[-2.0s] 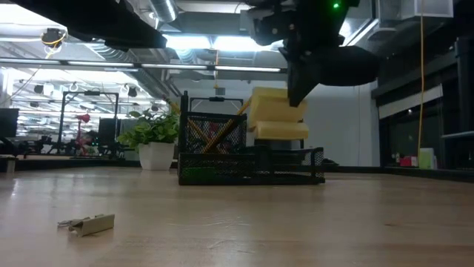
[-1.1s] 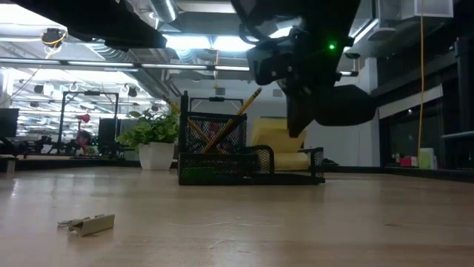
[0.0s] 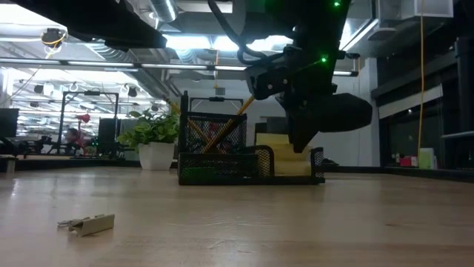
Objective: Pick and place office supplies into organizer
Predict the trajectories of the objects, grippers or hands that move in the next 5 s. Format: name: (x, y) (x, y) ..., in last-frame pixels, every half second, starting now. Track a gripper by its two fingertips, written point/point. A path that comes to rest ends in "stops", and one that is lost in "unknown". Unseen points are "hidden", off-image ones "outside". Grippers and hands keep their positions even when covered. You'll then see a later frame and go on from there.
robot's left gripper: (166, 43)/(161, 39) (166, 43)/(161, 39) (159, 38)/(153, 34) (120, 32)/(110, 25) outside outside outside outside outside outside outside
robot's right gripper: (298, 152)/(294, 148) (289, 131)/(287, 127) (297, 83)/(297, 83) (298, 42)/(298, 42) (279, 72)/(280, 72) (276, 75)/(276, 75) (275, 63)/(275, 63) (269, 57)/(269, 57) (263, 52)/(263, 52) (262, 51)/(262, 51) (258, 46)/(258, 46)

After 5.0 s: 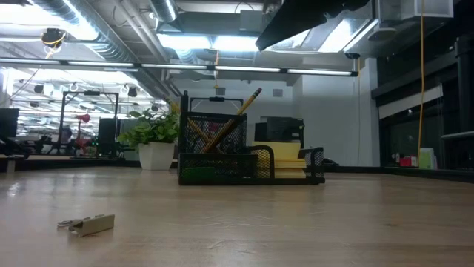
green-handled scissors: hidden hidden hidden hidden hidden hidden (15, 68) hidden hidden (204, 7) (204, 18)
robot's right gripper: (258, 46)/(258, 46) (255, 50)/(255, 50) (251, 58)/(251, 58) (250, 57)/(250, 57) (247, 52)/(247, 52) (246, 52)/(246, 52) (254, 54)/(254, 54) (285, 58)/(285, 58) (297, 48)/(297, 48) (301, 47)/(301, 47) (301, 47)/(301, 47)

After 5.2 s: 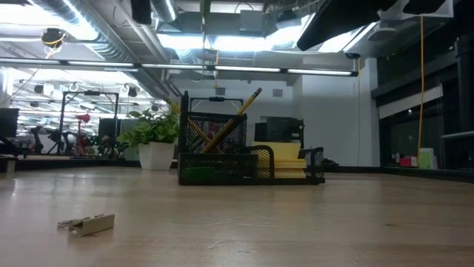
green-handled scissors: (204, 24) (208, 42) (216, 64) (206, 79) (206, 83) (205, 93) (206, 97) (209, 102) (209, 112) (207, 116) (207, 116)
robot's left gripper: outside outside (231, 16)/(231, 14) (224, 32)/(224, 29) (221, 40)/(223, 31) (221, 51)/(226, 34) (219, 59)/(227, 44) (218, 61)/(227, 48) (215, 70)/(225, 60) (220, 56)/(230, 49) outside
robot's right gripper: (301, 47)/(301, 47) (301, 47)/(301, 47) (301, 47)/(301, 47) (301, 47)/(301, 47) (301, 47)/(301, 47) (302, 48)/(302, 48) (302, 48)/(301, 47) (301, 47)/(301, 47) (301, 47)/(301, 47) (301, 47)/(301, 47) (298, 31)/(298, 31)

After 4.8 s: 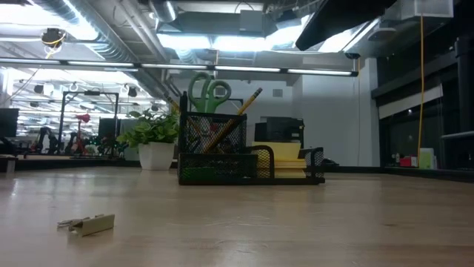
beige binder clip: (89, 225) (89, 225) (89, 225) (89, 225) (89, 225) (89, 225) (89, 225) (90, 225) (94, 224) (147, 153) (199, 121)
robot's left gripper: outside outside (130, 78)/(102, 70) (90, 165)/(33, 170) (112, 159)/(61, 163) (119, 199)/(66, 209) (132, 226)/(82, 241) (121, 233)/(71, 250) (103, 240)/(80, 248) (152, 160)/(138, 163) (209, 111)/(206, 114)
robot's right gripper: (300, 46)/(300, 46) (291, 15)/(290, 16) (281, 28)/(280, 28) (264, 12)/(264, 12) (308, 6)/(308, 6) (313, 26)/(313, 26) (313, 26)/(313, 27) (313, 27)/(313, 27) stops

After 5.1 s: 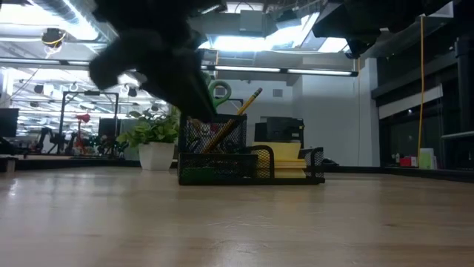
beige binder clip: (209, 118) (211, 141) (212, 151) hidden hidden hidden hidden hidden hidden hidden hidden
robot's left gripper: (212, 114)/(210, 118) (214, 136)/(212, 140) (212, 141)/(210, 145) (210, 141)/(208, 147) (207, 56)/(206, 57) outside (149, 45)/(149, 45) (129, 49)/(129, 49) (120, 60)/(120, 60) (128, 70)/(128, 70) (130, 74)/(130, 74)
robot's right gripper: (316, 29)/(316, 29) (317, 32)/(317, 33) (318, 34)/(317, 35) (318, 34)/(317, 35) (322, 1)/(322, 2) outside (353, 16)/(352, 17) (375, 12)/(375, 12) (391, 40)/(390, 40) (396, 43)/(396, 43) (397, 50)/(395, 51)

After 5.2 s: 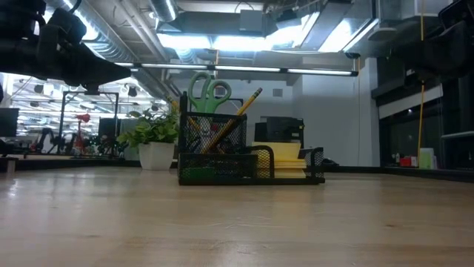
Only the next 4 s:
robot's right gripper: (397, 50)/(395, 51) (397, 50)/(394, 51) (397, 49)/(395, 51) (387, 55)/(385, 58) stops

